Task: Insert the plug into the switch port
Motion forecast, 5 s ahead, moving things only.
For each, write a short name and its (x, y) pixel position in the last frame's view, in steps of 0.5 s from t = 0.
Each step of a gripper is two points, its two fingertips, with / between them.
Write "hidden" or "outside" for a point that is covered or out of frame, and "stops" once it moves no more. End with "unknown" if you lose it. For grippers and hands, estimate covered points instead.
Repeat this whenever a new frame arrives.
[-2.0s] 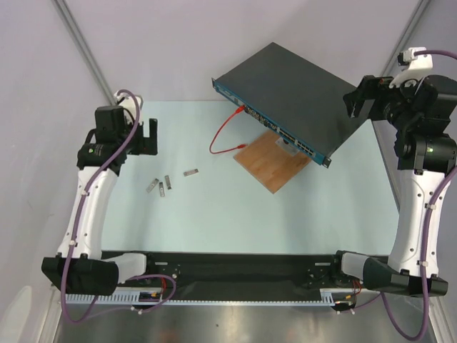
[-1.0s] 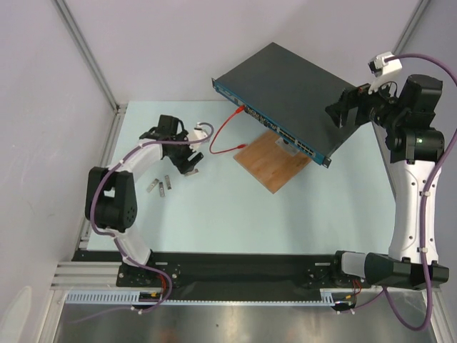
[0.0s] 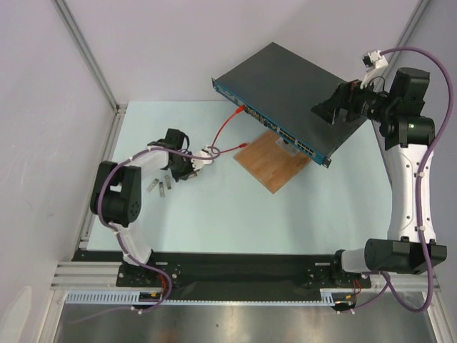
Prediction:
small silver transceiver plug: (191, 175) (181, 164) (207, 136) (226, 136) (229, 135) (230, 136) (223, 143) (224, 144) (238, 145) (254, 147) (263, 145)
robot's left gripper: (186, 178)/(186, 178) (178, 168)/(178, 168) (204, 143)/(204, 143) (224, 142)/(224, 142) (224, 140)/(224, 140) (205, 134)/(221, 159) (214, 140)/(221, 152) (220, 145)/(222, 148) (230, 148)/(232, 150) (251, 154)/(253, 156) (261, 149)/(263, 151)
robot's right gripper: (313, 108)/(333, 101) (290, 108)/(307, 100) (250, 124)/(261, 115) (230, 132)/(239, 128) (230, 135)/(230, 135) (231, 138)/(231, 138) (225, 144)/(225, 144) (225, 142)/(225, 142) (262, 111)/(266, 115) (367, 122)/(373, 134) (341, 135)/(345, 148)

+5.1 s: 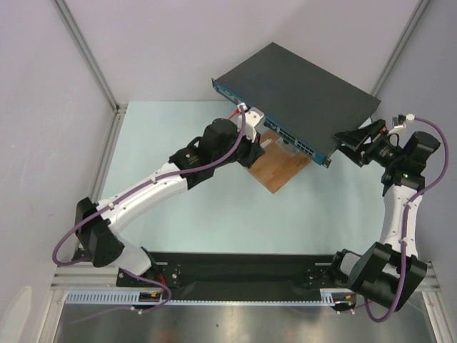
small silver transceiver plug: (264, 144) (267, 141) (265, 136) (264, 132) stops
robot's left gripper: (262, 150)/(264, 151) (265, 148)/(267, 149) (262, 142)/(264, 143) (261, 137)/(263, 138) stops

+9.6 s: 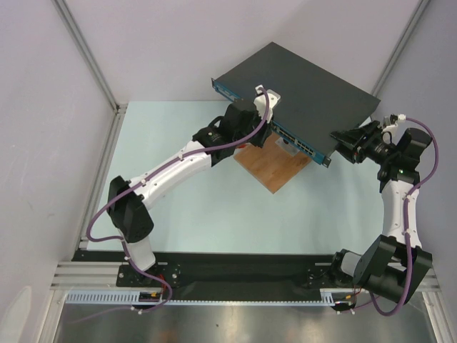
robot's left gripper: (268, 130)/(270, 132) (256, 125)/(268, 133) (260, 137)/(261, 137) (265, 133)/(265, 133) (268, 130)/(268, 130) (268, 130)/(268, 130) (270, 130)/(270, 130) (267, 131)/(268, 131) (206, 138)/(219, 151) (149, 170)/(158, 176) (146, 173)/(153, 178)
robot's right gripper: (331, 135)/(331, 143) (331, 135)/(331, 143) (331, 135)/(331, 143) (331, 135)/(331, 143) (331, 135)/(331, 143) (331, 135)/(331, 143) (331, 135)/(331, 144) (330, 135)/(331, 144) (331, 134)/(334, 145) (343, 140)/(350, 151) (349, 150)/(360, 159)

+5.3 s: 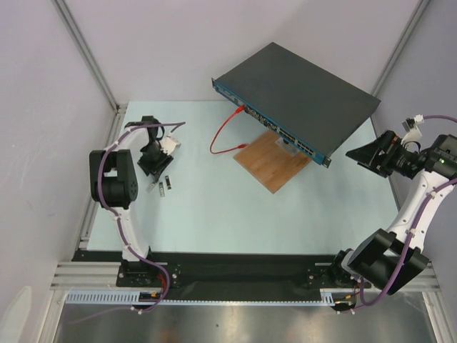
small silver transceiver plug: (152, 185) (152, 185) (158, 164) (173, 142) (204, 131) (228, 138) (233, 145) (237, 164) (235, 174) (232, 172) (223, 164)
robot's left gripper: (149, 176)/(156, 181) (156, 180)/(159, 182) (159, 176)/(160, 176) (174, 126)/(174, 126) (204, 115)/(205, 116) (228, 123)/(228, 124) (230, 122)/(231, 124) (209, 131)/(218, 145) (214, 164)/(222, 180) (228, 175)/(231, 180) (218, 171)/(219, 172)
robot's right gripper: (349, 153)/(359, 161) (349, 153)/(360, 161) (353, 145)/(366, 152) (339, 132)/(354, 129) (272, 139)/(279, 127) (233, 157)/(237, 141) (229, 146)/(229, 145) (242, 161)/(243, 160) (245, 169)/(245, 168) (241, 165)/(241, 164) (256, 173)/(257, 145)

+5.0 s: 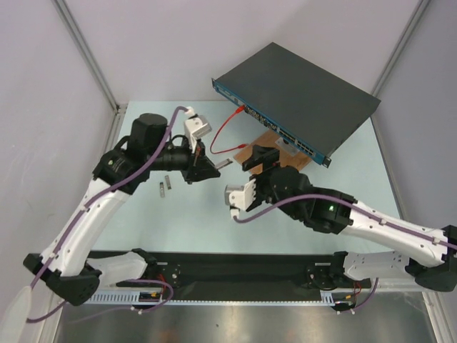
small silver transceiver plug: (223, 164) (222, 159) (236, 161) (241, 158) (243, 156) (243, 159) (244, 160) (258, 157) (264, 148) (265, 142) (266, 139)
robot's left gripper: (219, 172)/(220, 173) (218, 165)/(218, 167) (231, 165)/(232, 167) (239, 162)/(239, 164) (236, 155)/(241, 170) (235, 154)/(240, 169) (240, 161)/(241, 164) (250, 165)/(251, 168) (258, 150)/(260, 152) (258, 151)/(260, 152) (261, 142)/(263, 144)
robot's right gripper: (254, 174)/(254, 146) (272, 141)/(287, 123) (249, 153)/(252, 150) (244, 158)/(245, 158) (248, 154)/(248, 154) (246, 157)/(246, 157) (246, 158)/(246, 158) (287, 124)/(293, 125) (350, 130)/(362, 139) (344, 140)/(350, 153) (331, 135)/(335, 144)

